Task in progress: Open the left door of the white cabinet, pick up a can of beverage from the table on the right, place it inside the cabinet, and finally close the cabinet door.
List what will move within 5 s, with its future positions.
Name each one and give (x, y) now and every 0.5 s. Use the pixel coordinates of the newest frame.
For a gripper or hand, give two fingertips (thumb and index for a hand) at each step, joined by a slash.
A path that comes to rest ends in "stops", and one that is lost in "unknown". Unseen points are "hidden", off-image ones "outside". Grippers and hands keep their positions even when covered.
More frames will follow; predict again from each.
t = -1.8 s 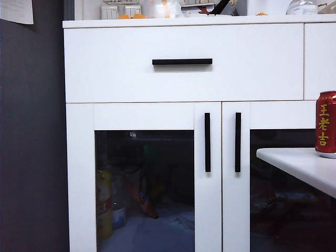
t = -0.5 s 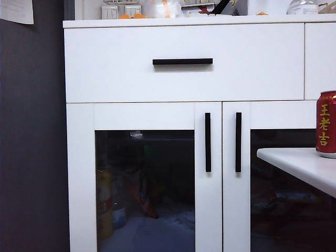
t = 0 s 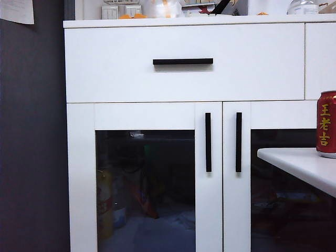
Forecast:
robot's left gripper: outside (118, 28)/(151, 3) (180, 84)/(214, 69) (193, 114)/(227, 109) (196, 123)/(229, 118) (200, 126)/(231, 120) (212, 124)/(216, 123) (213, 124)/(216, 123) (213, 124)/(216, 123) (210, 126)/(214, 125) (202, 126)/(205, 126)
robot's right gripper: outside outside outside outside outside outside outside outside outside outside outside/(299, 9)

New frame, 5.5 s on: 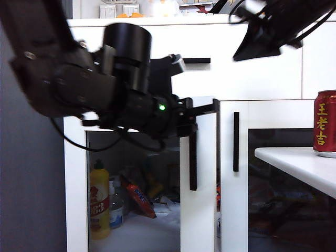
white cabinet door with glass panel: (141, 177) (138, 176) (135, 176) (135, 176) (131, 176) (125, 175) (111, 175) (65, 175) (37, 176) stops
robot's left gripper: (186, 124)/(190, 124) (178, 123)/(182, 122) (170, 121)/(174, 120) (170, 122)/(173, 122) (168, 126)/(172, 126) (138, 161)/(178, 161) (66, 59)/(102, 15) outside outside outside outside
robot's right gripper: (228, 60)/(230, 61) (201, 104)/(203, 105) (191, 100)/(192, 101) (190, 115)/(192, 116) (180, 122)/(182, 122) (161, 119)/(163, 120) (150, 115)/(152, 116) (54, 96)/(56, 98) (32, 75)/(34, 77) outside outside

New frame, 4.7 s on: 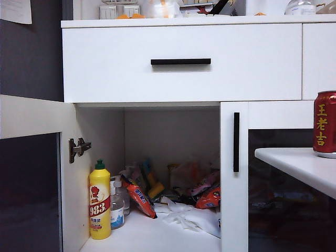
red beverage can: (329, 124) (329, 124) (329, 124) (329, 124) (329, 124) (328, 125) (319, 120) (251, 91) (205, 136) (165, 147) (139, 152)
robot's left gripper: outside outside (83, 7)/outside (90, 27)/outside (90, 27)/outside (88, 33)/outside (87, 34)/outside (81, 25)/outside (47, 14)/outside (39, 24)/outside (38, 26)/outside
robot's right gripper: outside (329, 24)/outside outside (306, 102)/outside (304, 110)/outside (310, 108)/outside (303, 106)/outside (220, 52)/(245, 55) (185, 116)/(207, 119) (158, 127)/(178, 130) (114, 131)/(137, 132)

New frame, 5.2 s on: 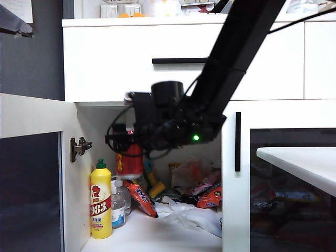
red beverage can: (130, 153) (135, 149) (138, 151) (147, 145) (155, 141) (166, 143) (191, 146) (205, 160) (197, 155) (183, 156) (171, 146)
robot's left gripper: (32, 32)/outside (31, 30)/outside (25, 3)/outside (24, 1)/outside (24, 2)/outside (16, 15)/outside (16, 16)/outside (11, 18)/outside (10, 38)/outside stops
robot's right gripper: (115, 139)/(137, 139) (121, 134)/(143, 135) (122, 135)/(144, 136) (131, 140)/(152, 140) (140, 132)/(161, 133) (139, 125)/(160, 126) (179, 129)/(200, 130) (196, 154)/(218, 154) (186, 139)/(207, 139) (174, 141)/(195, 141) (158, 131)/(179, 128)

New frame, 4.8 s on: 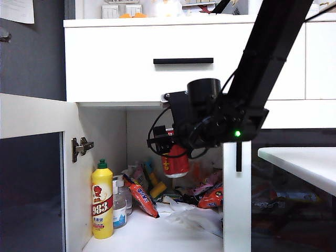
red beverage can: (174, 153) (165, 132) (126, 141) (113, 139) (114, 133) (116, 134) (129, 148) (125, 161) (136, 164) (146, 159) (143, 151)
robot's left gripper: (10, 38)/outside (9, 39)/outside (9, 39)/outside (9, 41)/outside (7, 12)/outside (3, 17)/outside outside outside stops
robot's right gripper: (159, 141)/(180, 138) (150, 118)/(171, 115) (102, 130)/(125, 127) (98, 113)/(119, 112) (98, 116)/(119, 114) (98, 115)/(119, 115) (117, 133)/(140, 135) (111, 144)/(133, 146) (126, 151)/(146, 153) (137, 146)/(156, 149) (137, 138)/(156, 141)

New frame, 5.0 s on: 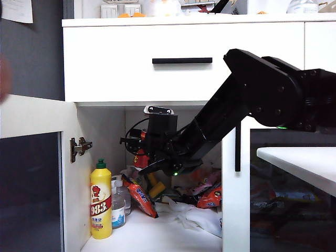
red beverage can: (144, 151) (140, 158) (139, 159) (152, 160) (153, 161) (163, 216) (173, 213) stops
human hand: outside outside outside (76, 24)/(97, 108) (85, 42)/(96, 108) (94, 45)/(90, 102) outside outside outside outside outside
robot's left gripper: outside outside outside outside outside outside outside (0, 10)/outside outside outside outside
robot's right gripper: (137, 138)/(156, 141) (127, 144)/(147, 144) (128, 144)/(148, 144) (137, 148)/(156, 147) (141, 150)/(160, 149) (136, 140)/(163, 140) (113, 135)/(141, 139) (103, 148)/(104, 148) (100, 163)/(101, 163) (98, 172)/(99, 173) (117, 189)/(118, 189)

